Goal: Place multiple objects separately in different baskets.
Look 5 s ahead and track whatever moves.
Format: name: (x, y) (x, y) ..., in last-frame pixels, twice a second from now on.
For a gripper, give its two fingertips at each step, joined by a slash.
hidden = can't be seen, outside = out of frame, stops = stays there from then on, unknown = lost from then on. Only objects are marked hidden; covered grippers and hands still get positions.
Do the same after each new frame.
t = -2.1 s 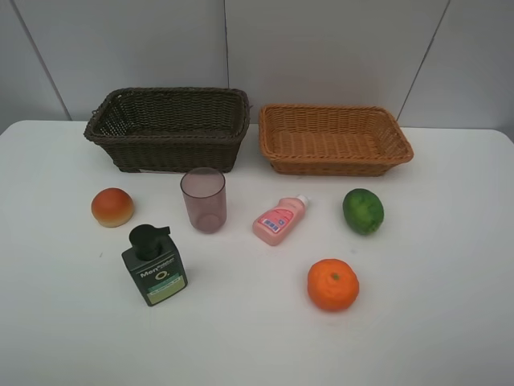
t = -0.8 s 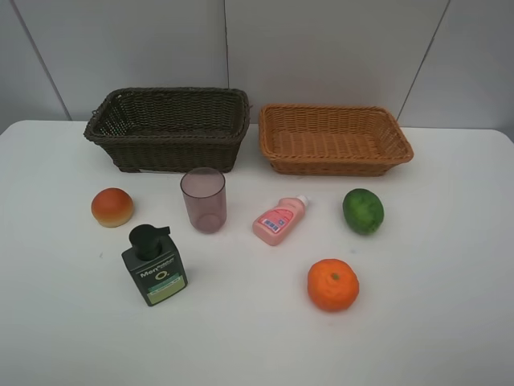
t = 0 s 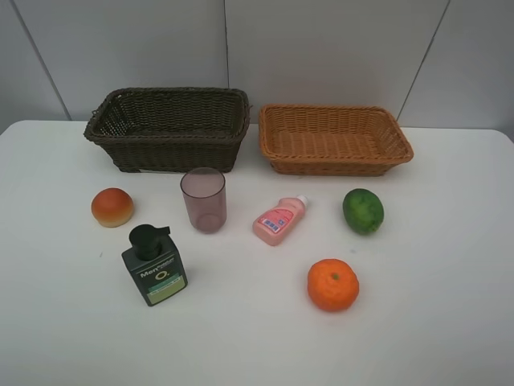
green lime: (363, 211) (363, 211) (363, 211) (363, 211) (363, 211) (363, 211) (363, 211) (363, 211) (364, 211) (366, 211) (373, 201)
right gripper: outside outside (452, 188)/(502, 196) (423, 187)/(475, 193) (375, 185)/(429, 188) (344, 193)/(398, 193) (337, 205)/(390, 202) (335, 213)/(386, 208) (338, 216)/(382, 210) (342, 215)/(381, 208) (349, 206)/(390, 198)

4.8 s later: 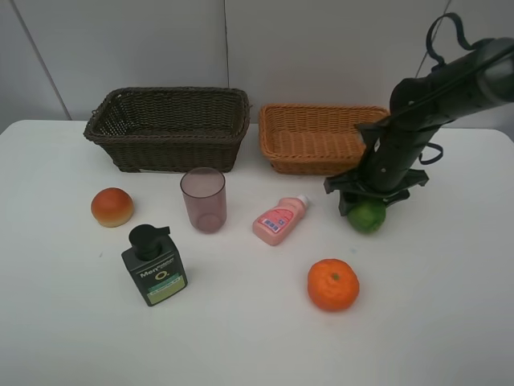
green lime: (366, 211) (380, 190) (362, 143) (346, 119) (332, 125) (321, 129) (313, 131) stops
right gripper: (343, 215)/(381, 207) (354, 196)/(398, 187) (339, 147)/(379, 140) (326, 121)/(362, 117) (315, 126)/(348, 122) (318, 131)/(361, 129) (325, 149)/(377, 146) (325, 204)/(384, 198) (304, 251)/(373, 253) (301, 263)/(369, 275) (297, 278)/(363, 293)

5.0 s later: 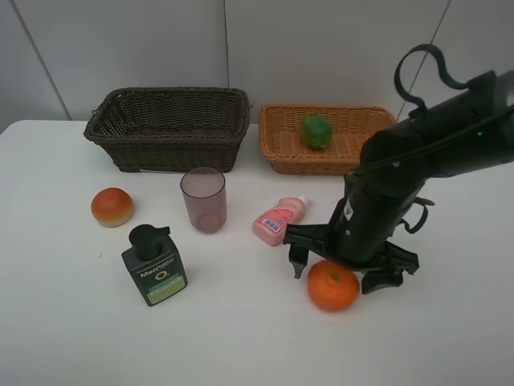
orange tangerine: (333, 284) (331, 284) (330, 284) (330, 285) (326, 256) (330, 190) (346, 136) (360, 118) (361, 125) (354, 136) (355, 133)
right gripper: (297, 277)/(364, 293) (300, 283)/(358, 296) (301, 284)/(356, 297) (301, 284)/(356, 297) (296, 259)/(353, 263) (302, 197)/(356, 194) (322, 142)/(370, 136) (339, 121)/(381, 116) (341, 127)/(381, 123) (330, 131)/(379, 127) (300, 146)/(353, 131)

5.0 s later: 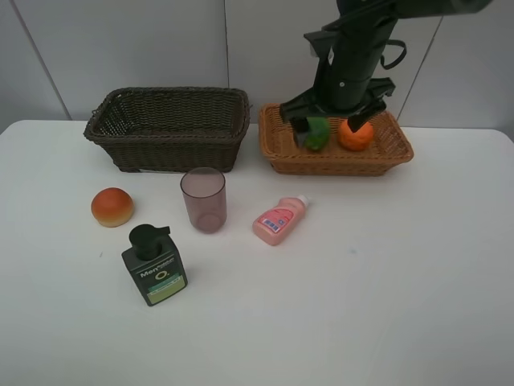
pink bottle with white cap: (279, 220) (279, 220) (279, 220) (279, 220) (279, 220) (281, 220) (283, 221) (284, 222) (289, 216) (293, 184) (269, 126)
right gripper: (300, 146)/(353, 131) (270, 166)/(330, 163) (250, 183)/(312, 190) (256, 193)/(312, 205) (263, 203)/(312, 220) (267, 210)/(307, 226) (270, 215)/(303, 228) (272, 216)/(301, 227) (274, 213)/(304, 218) (272, 188)/(305, 177) (247, 131)/(280, 116)

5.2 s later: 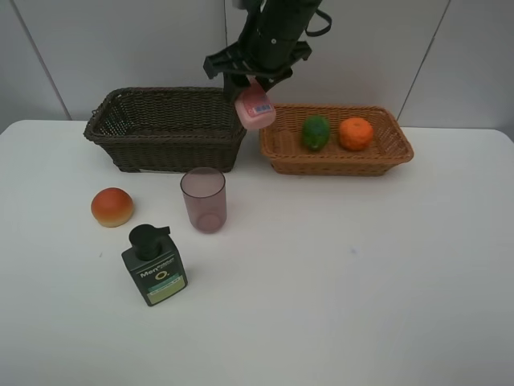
pink bottle with white cap: (252, 102) (211, 49) (202, 76) (205, 95) (208, 114) (210, 129) stops
right gripper: (230, 104)/(265, 92) (195, 47)/(227, 46) (186, 81)/(215, 83) (186, 91)/(220, 90) (185, 101)/(225, 97) (196, 114)/(240, 107) (251, 143)/(294, 134) (337, 150)/(386, 144) (429, 118)/(486, 111) outside outside

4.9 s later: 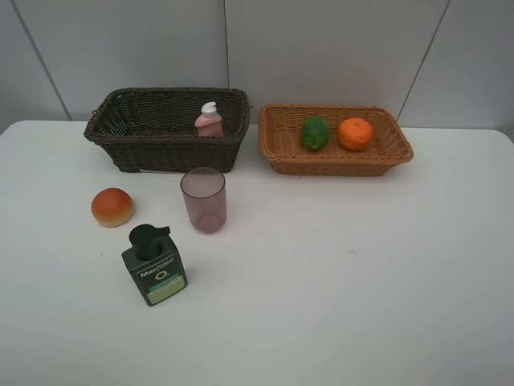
left gripper: outside outside outside outside outside outside outside outside (19, 187)/(0, 177) (100, 157)/(45, 142) (184, 147)/(133, 133)

